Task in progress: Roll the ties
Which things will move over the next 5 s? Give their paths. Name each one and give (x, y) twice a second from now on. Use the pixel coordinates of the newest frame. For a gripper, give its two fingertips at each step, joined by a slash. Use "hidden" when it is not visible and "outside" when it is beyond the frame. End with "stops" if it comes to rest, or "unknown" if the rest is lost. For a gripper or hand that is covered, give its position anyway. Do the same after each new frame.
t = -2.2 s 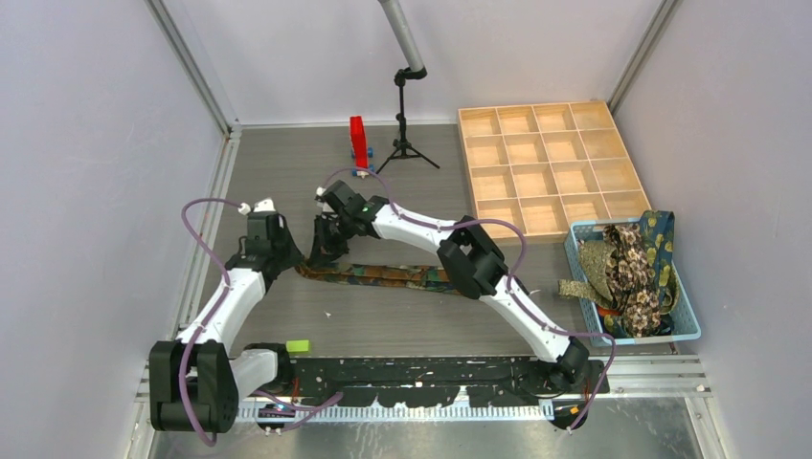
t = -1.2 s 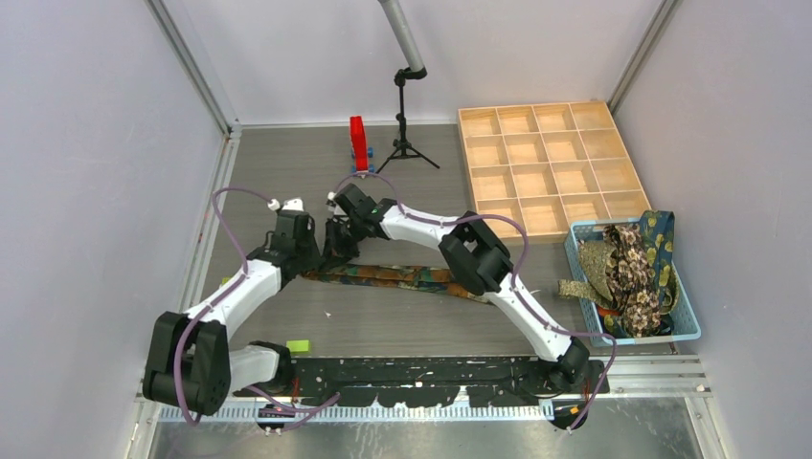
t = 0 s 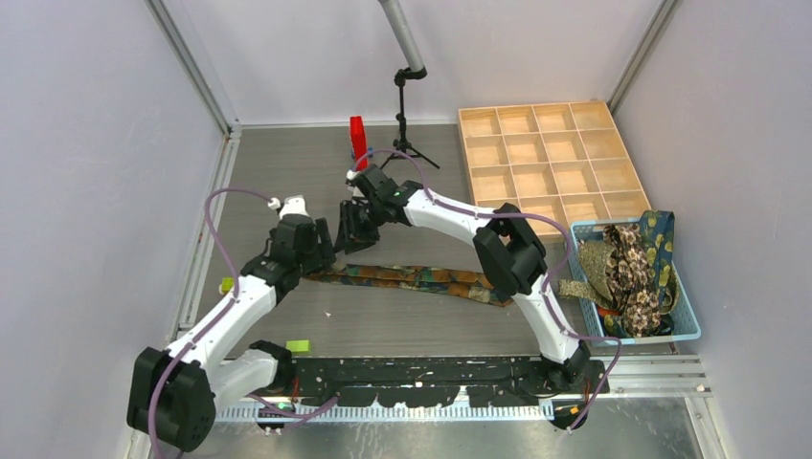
orange and green patterned tie: (419, 280) (419, 280) (419, 280) (419, 280) (419, 280) (420, 282) (421, 282) (428, 282) (437, 284) stops
robot's left gripper: (301, 254)/(330, 248) (282, 266)/(314, 254) (277, 270)/(309, 257) (276, 272)/(308, 259) (278, 274)/(308, 262) (284, 268)/(310, 259) (302, 263)/(322, 260) (315, 259)/(336, 260) (341, 260)/(358, 265) (339, 265)/(351, 270) (338, 265)/(347, 270)
robot's right gripper: (335, 252)/(345, 253) (319, 257)/(332, 258) (323, 266)/(329, 267) (324, 270)/(328, 271) (321, 273)/(328, 274) (329, 272)/(337, 272) (342, 271)/(348, 271) (361, 275)/(367, 275) (371, 276)/(376, 277) stops

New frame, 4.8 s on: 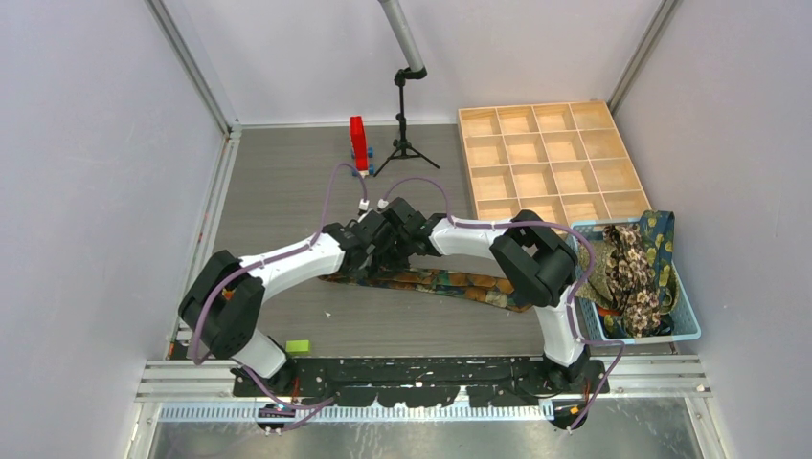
robot's left gripper: (339, 265)/(348, 269) (337, 267)/(346, 271) (340, 266)/(349, 271) (340, 260)/(356, 270) (319, 251)/(358, 260) (304, 271)/(340, 263) (314, 271)/(343, 261) (318, 272)/(345, 262) (327, 275)/(348, 266) (339, 267)/(348, 263) (339, 261)/(346, 259)
robot's right gripper: (371, 277)/(376, 277) (372, 277)/(376, 277) (379, 276)/(383, 277) (384, 277)/(388, 278) (386, 277)/(394, 277) (362, 265)/(373, 265) (355, 265)/(363, 265) stops

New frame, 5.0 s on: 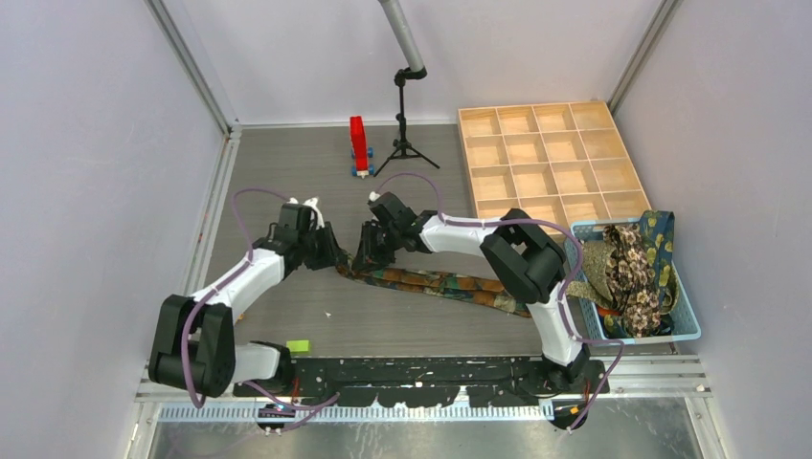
orange and green patterned tie: (445, 285) (448, 286) (442, 285) (451, 285) (457, 285) (459, 285) (463, 287) (473, 290) stops
robot's left gripper: (339, 261)/(345, 259) (337, 262)/(344, 261) (333, 254)/(340, 254) (343, 255)/(350, 256) (348, 250)/(355, 252) (346, 247)/(353, 249) (350, 248)/(357, 250) (363, 247)/(370, 250) (368, 250)/(381, 255) (365, 251)/(388, 262) (371, 245)/(397, 255)
robot's right gripper: (354, 268)/(360, 269) (349, 275)/(355, 275) (342, 266)/(347, 266) (375, 264)/(379, 265) (383, 264)/(387, 264) (385, 271)/(389, 272) (387, 272)/(391, 273) (406, 267)/(411, 267) (422, 258)/(427, 259) (426, 250)/(431, 250) (423, 242)/(427, 243)

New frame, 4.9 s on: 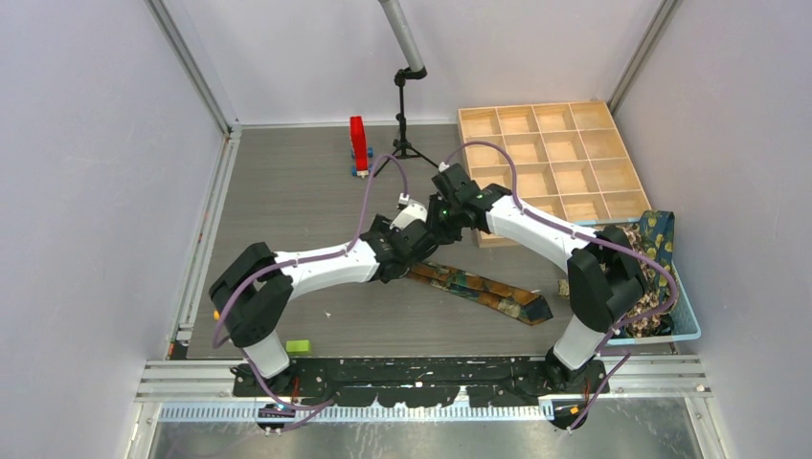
orange and green patterned tie: (478, 289) (466, 285) (462, 284) (463, 284) stops
robot's left gripper: (372, 244)/(397, 254) (340, 229)/(374, 233) (310, 248)/(342, 246) (313, 253)/(343, 251) (326, 251)/(357, 249) (351, 249)/(378, 248) (360, 247)/(384, 246) (368, 244)/(393, 245) (380, 242)/(396, 243) (387, 245)/(393, 245) (384, 260)/(389, 259)
robot's right gripper: (423, 242)/(428, 242) (396, 231)/(402, 232) (356, 252)/(361, 252) (375, 258)/(380, 259) (383, 254)/(388, 255) (389, 254)/(394, 255) (398, 246)/(403, 247) (400, 248)/(405, 249) stops

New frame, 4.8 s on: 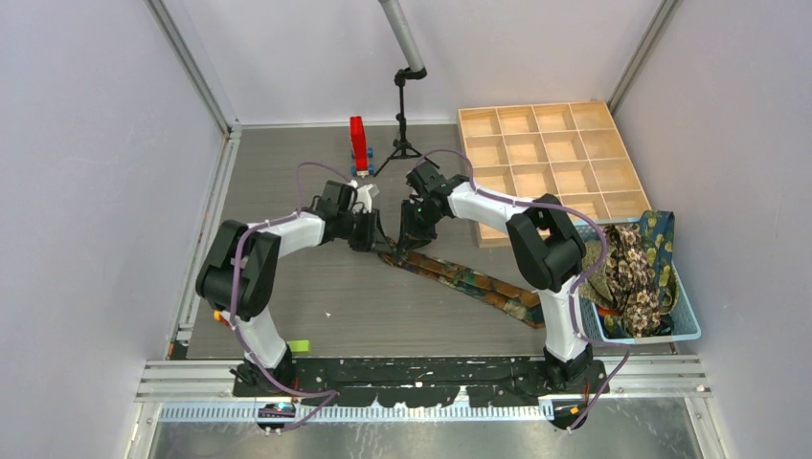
orange and green patterned tie: (471, 284) (466, 288) (462, 307) (452, 306) (441, 301) (435, 299) (436, 299) (444, 300) (450, 302) stops
robot's left gripper: (387, 251)/(391, 251) (379, 269)/(384, 267) (369, 273)/(374, 272) (360, 275)/(366, 274) (353, 273)/(358, 272) (350, 270)/(356, 269) (357, 271)/(363, 271) (369, 271)/(375, 272) (375, 276)/(383, 278) (375, 276)/(394, 281) (370, 271)/(392, 278)
robot's right gripper: (400, 248)/(407, 249) (414, 268)/(423, 269) (405, 281)/(413, 281) (382, 274)/(388, 273) (368, 283)/(372, 283) (361, 280)/(364, 280) (366, 280)/(369, 281) (388, 268)/(391, 269) (413, 258)/(417, 258) (416, 254)/(419, 254) (397, 257)/(401, 258)

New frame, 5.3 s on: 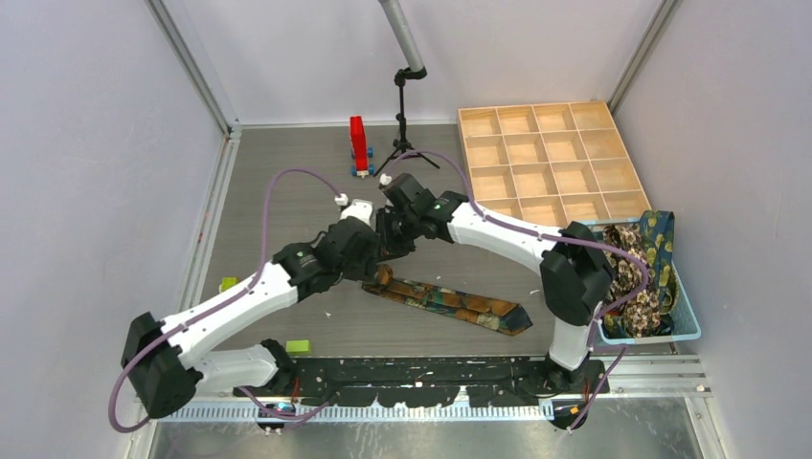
orange and green patterned tie: (450, 303) (450, 303) (451, 303) (453, 304) (455, 304) (460, 304) (462, 304) (451, 300) (438, 295) (425, 290) (412, 286)
robot's left gripper: (349, 260)/(371, 264) (322, 265)/(344, 265) (333, 268)/(356, 270) (346, 275)/(376, 278) (363, 277)/(389, 280) (381, 280)/(395, 281) (385, 279)/(393, 280) (375, 276)/(382, 276) (358, 271)/(367, 272) (347, 266)/(356, 267) (345, 263)/(353, 267)
robot's right gripper: (373, 259)/(377, 259) (374, 270)/(378, 270) (387, 280)/(391, 280) (397, 287)/(401, 286) (403, 291)/(406, 290) (408, 291)/(411, 291) (408, 287)/(411, 287) (394, 277)/(397, 277) (380, 273)/(383, 274) (387, 266)/(390, 267) (419, 261)/(422, 262)

